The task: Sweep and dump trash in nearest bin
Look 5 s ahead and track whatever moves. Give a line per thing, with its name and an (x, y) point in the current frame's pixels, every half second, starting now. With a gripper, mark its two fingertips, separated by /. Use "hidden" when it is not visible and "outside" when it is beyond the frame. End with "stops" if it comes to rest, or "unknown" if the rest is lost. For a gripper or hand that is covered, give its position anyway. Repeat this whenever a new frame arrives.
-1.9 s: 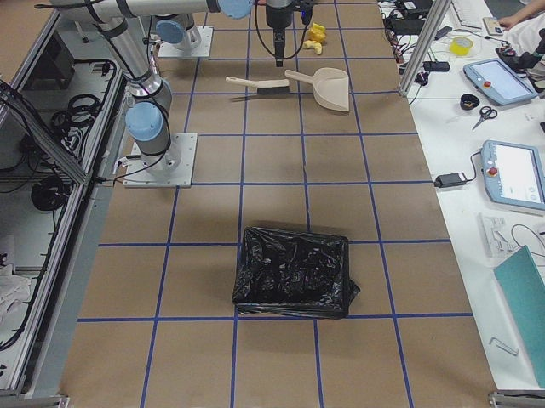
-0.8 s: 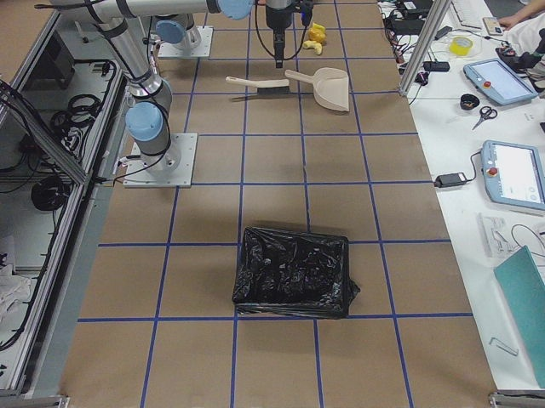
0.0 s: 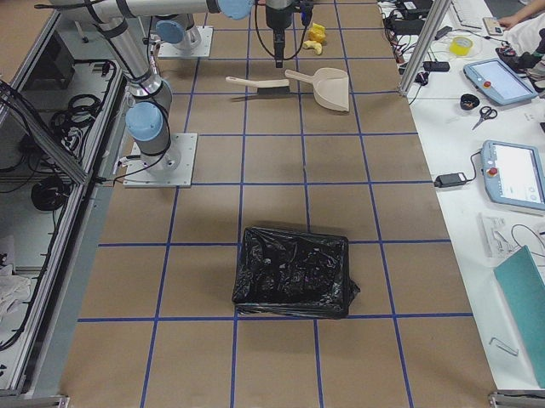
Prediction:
beige dustpan: (329, 88) (329, 88) (329, 88) (329, 88) (329, 88) (329, 88) (329, 87) (329, 87) (329, 87) (332, 79) (339, 62)
robot's left gripper: outside outside outside (309, 3)/(312, 13) (321, 29)/(324, 39) (318, 55)/(318, 66) (310, 70)/(309, 81) (306, 74)/(304, 85) (303, 76)/(302, 86) (304, 78)/(304, 83) (312, 60)/(311, 64)
robot's right gripper: (280, 50)/(279, 66) (278, 52)/(279, 68) (266, 55)/(268, 69) (254, 64)/(255, 77) (245, 67)/(246, 80) (239, 75)/(241, 88) (235, 75)/(237, 88) (234, 78)/(236, 88) stops

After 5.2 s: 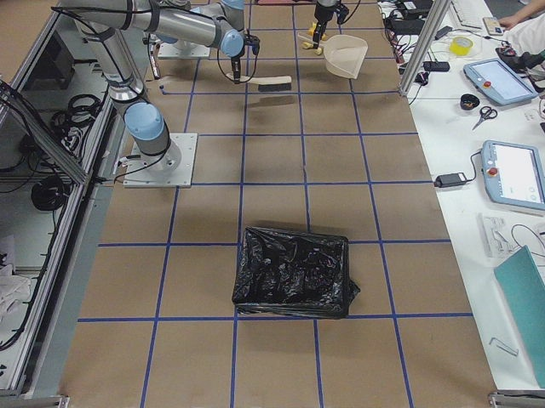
cream hand brush with black bristles: (267, 82) (281, 81) (295, 75) (305, 68) (308, 68) (305, 62) (303, 57) (299, 52) (301, 48) (305, 42) (307, 35)
beige dustpan: (342, 54) (337, 29) (329, 12) (319, 2) (315, 1) (314, 6) (313, 10) (313, 12) stops
pale yellow croissant: (313, 46) (313, 46) (313, 46) (313, 46) (313, 46) (313, 46) (313, 46) (313, 46) (313, 45) (313, 38) (313, 32)
robot's left gripper: (316, 47)/(314, 50) (314, 19)/(311, 21) outside outside outside outside outside outside outside stops
robot's right gripper: (236, 80)/(237, 84) (250, 79)/(250, 82) (267, 68)/(268, 72) (276, 61)/(276, 65) (281, 56)/(279, 60) (282, 49)/(280, 52) (278, 44)/(276, 47) (276, 40)/(273, 43) (277, 39)/(275, 42) (282, 38)/(281, 41) (284, 34)/(283, 37)

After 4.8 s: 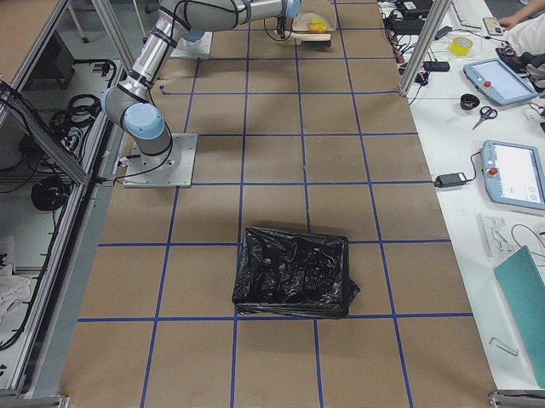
cream hand brush with black bristles: (307, 37) (306, 32) (305, 26) (301, 20) (298, 14) (302, 21) (308, 30) (315, 36) (323, 36) (328, 36) (329, 35)
round orange-yellow bun: (317, 28) (322, 26) (326, 25) stops
pale yellow croissant: (313, 32) hidden hidden hidden hidden hidden hidden (313, 19) (314, 19) (314, 20) hidden
robot's right gripper: (284, 36)/(283, 39) (284, 30)/(283, 33) (280, 25)/(280, 28) (275, 19)/(274, 23) (272, 10)/(271, 15) (269, 9)/(268, 13) (280, 19)/(279, 22) (291, 28)/(289, 31) (299, 28)/(297, 31) (303, 28)/(301, 31) (303, 30)/(302, 34)

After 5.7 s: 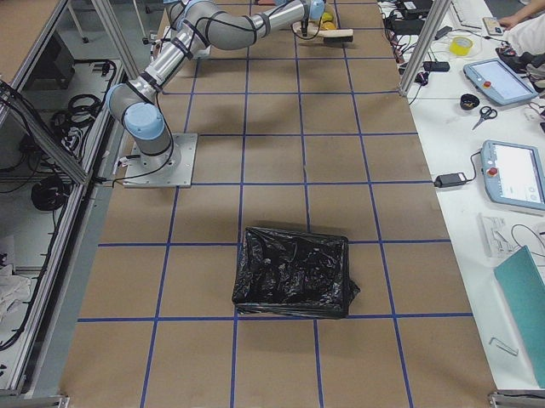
cream hand brush with black bristles: (331, 35) (324, 29) (317, 24) (312, 20) (315, 24) (318, 27) (321, 33) (313, 46) (299, 62) (288, 72) (281, 79)
beige dustpan: (313, 16) (314, 16) (314, 17) (315, 17) (317, 16) (319, 15) (318, 5) hidden hidden hidden hidden
round orange-yellow bun: (328, 27) (327, 23) (325, 19) (325, 16) (327, 17) (329, 19) hidden hidden hidden hidden hidden
robot's left gripper: (314, 1)/(308, 1) (314, 1)/(308, 1) (314, 1)/(308, 1) (314, 1)/(308, 0) (314, 1)/(308, 0) (315, 1)/(310, 1) outside outside outside outside outside
robot's right gripper: (305, 33)/(305, 37) (303, 31)/(303, 34) (292, 28)/(293, 32) (284, 20)/(285, 24) (286, 22)/(286, 25) (289, 23)/(289, 26) (294, 25)/(294, 28) (287, 39)/(287, 42) (266, 57)/(266, 61) (257, 68)/(256, 72) (251, 72)/(250, 76)

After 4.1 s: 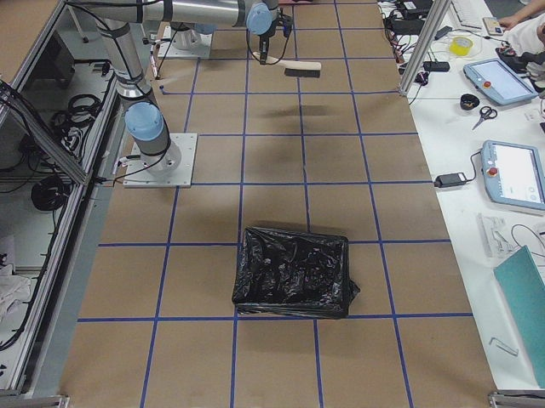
cream hand brush with black bristles: (295, 66) (286, 74) (279, 80) (273, 83) (270, 84) (268, 84) stops
robot's left gripper: outside outside outside outside outside outside outside outside outside outside (318, 16)/(317, 19)
robot's right gripper: (263, 60)/(263, 64) (255, 70)/(254, 75) (249, 73)/(249, 77) (243, 79)/(242, 83) (240, 80)/(240, 84) (239, 79)/(239, 83) (238, 79)/(237, 84) (237, 80)/(237, 85) (237, 81)/(237, 85) (237, 79)/(237, 85) (239, 77)/(239, 85)

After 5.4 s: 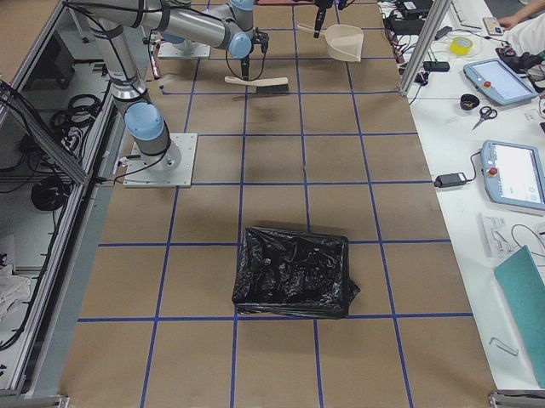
beige dustpan: (341, 41) (338, 60) (334, 79) (334, 84) stops
robot's left gripper: (315, 36)/(315, 39) (308, 62)/(307, 65) (307, 75)/(306, 79) (308, 78)/(308, 82) (307, 80)/(307, 84) (308, 68)/(308, 78) (286, 34)/(285, 44) (263, 13)/(261, 25) outside/(263, 10) outside/(278, 1) outside
robot's right gripper: (246, 66)/(246, 79) (257, 54)/(257, 68) (263, 56)/(266, 71) (270, 61)/(274, 77) (279, 62)/(284, 80) (283, 60)/(284, 77) (280, 56)/(281, 73) (278, 55)/(279, 72) stops

